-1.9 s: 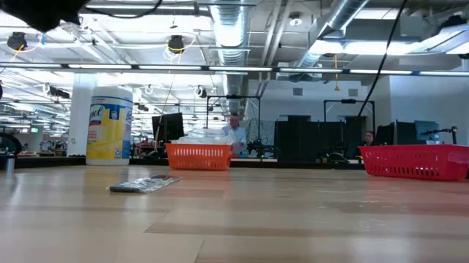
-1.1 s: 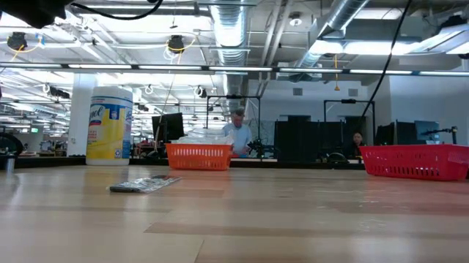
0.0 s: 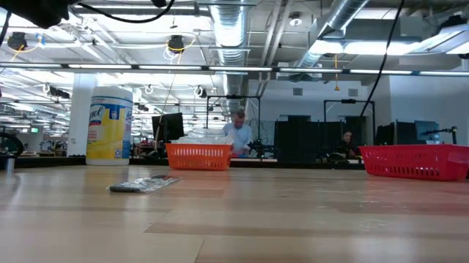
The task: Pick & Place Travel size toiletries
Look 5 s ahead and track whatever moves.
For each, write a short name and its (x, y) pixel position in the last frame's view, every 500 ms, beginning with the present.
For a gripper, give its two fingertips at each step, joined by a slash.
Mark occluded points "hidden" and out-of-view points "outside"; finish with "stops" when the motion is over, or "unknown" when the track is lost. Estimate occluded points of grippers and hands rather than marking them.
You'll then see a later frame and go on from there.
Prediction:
robot's left gripper: outside outside outside outside outside outside outside outside (187, 12)/(191, 1) stops
robot's right gripper: outside outside outside outside outside (362, 5)/(362, 5) outside outside outside outside outside

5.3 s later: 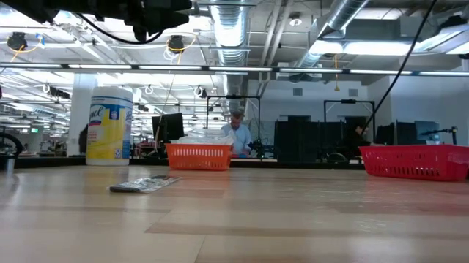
black comb in clear wrapper: (144, 184) (144, 184) (144, 184) (144, 181) (150, 172) (196, 178) (232, 183) stops
robot's left gripper: (189, 17)/(191, 4) (189, 19)/(187, 4) (181, 79)/(180, 77) (131, 129)/(131, 129) (136, 184)/(136, 184) (214, 152)/(214, 152) (209, 152)/(209, 151) (209, 155)/(209, 155) (204, 159)/(204, 159) stops
robot's right gripper: outside (427, 51)/(419, 67) (293, 78)/(294, 86) (267, 118)/(268, 118) (262, 125)/(262, 125) (270, 88)/(270, 88) (277, 123)/(277, 123) (257, 159)/(257, 159) (242, 163)/(242, 163) (241, 160)/(241, 160) (240, 179)/(240, 179)

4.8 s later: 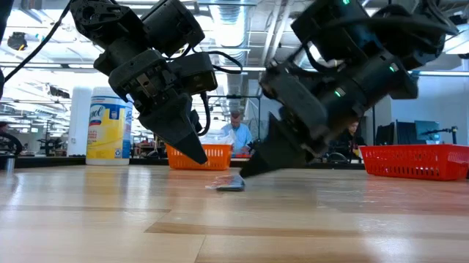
black comb in clear wrapper: (227, 183) (234, 177) (235, 175) (235, 175) (225, 172) (224, 173) (225, 173) (233, 174) (237, 172) (227, 164) (215, 147)
robot's left gripper: (204, 160)/(204, 159) (204, 160)/(204, 160) (212, 153)/(211, 154) (223, 154)/(213, 167) (230, 154)/(220, 170) (233, 154)/(221, 170) (237, 148)/(226, 165) (245, 159)/(232, 178) (243, 162)/(234, 176) (234, 173)/(234, 174) (222, 145)/(222, 145)
robot's right gripper: (241, 176)/(241, 176) (242, 182)/(242, 182) (243, 183)/(243, 183) (243, 184)/(243, 184) (245, 187)/(245, 187) (245, 187)/(245, 187) (243, 185)/(243, 185) (241, 183)/(241, 183) (237, 179)/(237, 179) (245, 185)/(245, 185) (249, 186)/(249, 186)

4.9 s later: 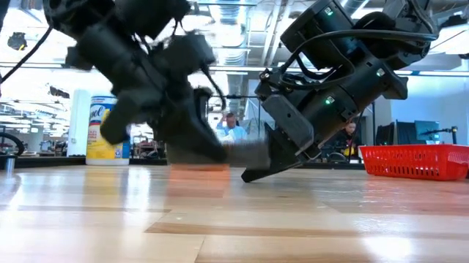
black comb in clear wrapper: (218, 154) (203, 121) (194, 66) (186, 37) (185, 30) (184, 30) (183, 27) (187, 28) (197, 40) (199, 44) (199, 46)
robot's left gripper: (224, 158)/(223, 158) (209, 123)/(209, 123) (202, 66)/(202, 66) (191, 24)/(191, 24) (192, 23)/(192, 23) (192, 23)/(192, 22) (191, 22)/(191, 21) (198, 23)/(198, 22) (210, 28)/(209, 27) (209, 37)/(209, 37) (211, 44)/(210, 44)
robot's right gripper: (248, 186)/(248, 186) (254, 176)/(254, 176) (263, 115)/(263, 115) (277, 65)/(277, 65) (269, 43)/(269, 43) (250, 24)/(250, 27) (221, 16)/(222, 34) (216, 13)/(219, 37) (216, 16)/(219, 39) (216, 18)/(219, 38) (217, 22)/(218, 34)

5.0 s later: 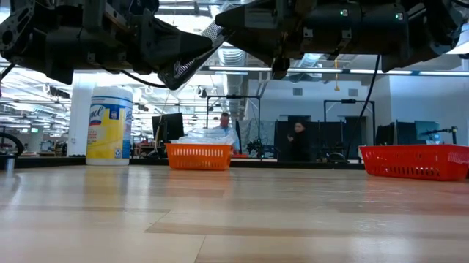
black comb in clear wrapper: (199, 46) (197, 50) (198, 67) (244, 72) (318, 79) (354, 71) (359, 49) (357, 53) (355, 65) (372, 83) (395, 102)
robot's left gripper: (211, 44)/(210, 44) (210, 48)/(209, 46) (214, 61)/(210, 51) (215, 74)/(212, 56) (214, 75)/(212, 57) stops
robot's right gripper: (217, 22)/(218, 34) (217, 32)/(218, 34) (218, 48)/(218, 48) (255, 51)/(255, 51) (333, 65)/(334, 65) (372, 55)/(372, 55) (373, 46)/(373, 46) outside (371, 3)/(371, 4) (385, 80)/(385, 80) (420, 88)/(420, 88)

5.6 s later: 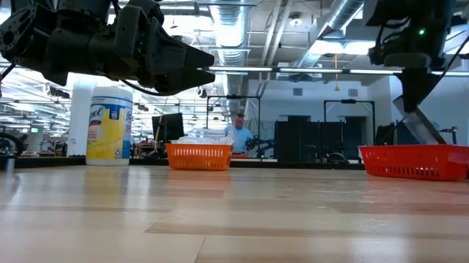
black comb in clear wrapper: (421, 126) (419, 140) (418, 148) hidden hidden hidden hidden hidden hidden hidden hidden
red plastic basket: (416, 161) (427, 162) (433, 162) (433, 162) (433, 162) (433, 162) (432, 158) (428, 159) (424, 161) stops
robot's right gripper: (408, 109)/(408, 109) (420, 131)/(420, 131) (414, 141)/(415, 140) (401, 131)/(403, 130) (398, 121)/(398, 122) (435, 136)/(435, 136) (441, 166)/(441, 166) (416, 152)/(416, 152) (401, 153)/(401, 153) (391, 151)/(391, 151) (389, 147)/(389, 147)

